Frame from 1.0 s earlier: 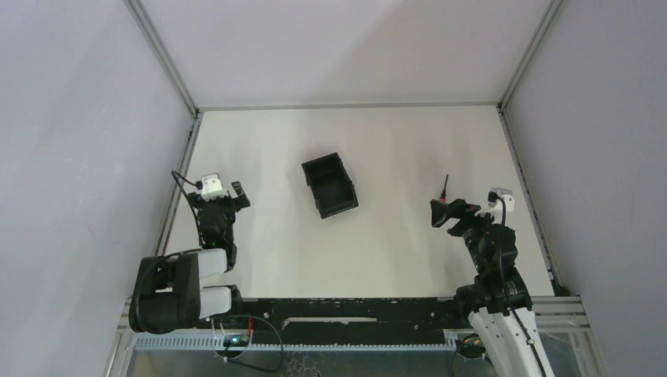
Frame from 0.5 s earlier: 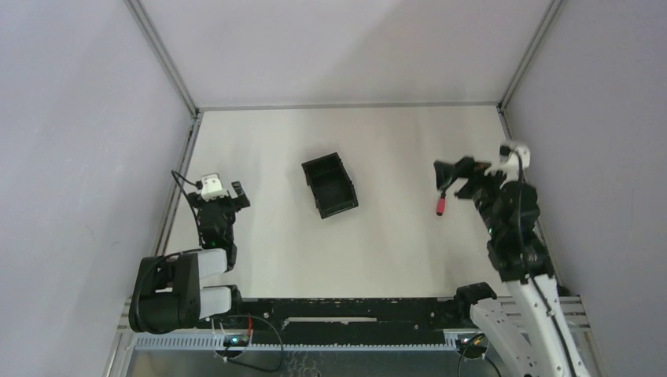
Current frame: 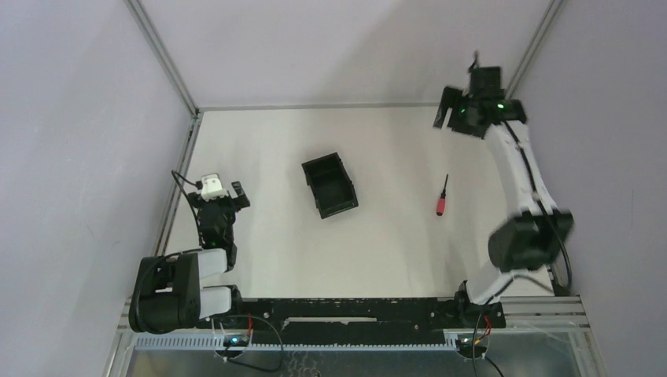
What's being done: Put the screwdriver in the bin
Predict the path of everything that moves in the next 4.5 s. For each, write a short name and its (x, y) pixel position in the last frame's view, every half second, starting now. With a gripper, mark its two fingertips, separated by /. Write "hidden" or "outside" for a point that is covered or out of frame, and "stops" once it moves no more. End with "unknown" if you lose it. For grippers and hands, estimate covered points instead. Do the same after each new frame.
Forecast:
red-handled screwdriver: (443, 196) (443, 187) (443, 165) (429, 153) (325, 170) (332, 184) (333, 193) stops
right gripper: (437, 126)/(454, 130) (431, 186)/(451, 189) (441, 162)/(446, 163) (426, 149)/(432, 150) (321, 168)/(326, 165) (326, 184)/(331, 180) (322, 187)/(333, 180) (336, 175)/(353, 170) (390, 213)/(408, 213) (410, 228)/(427, 232)

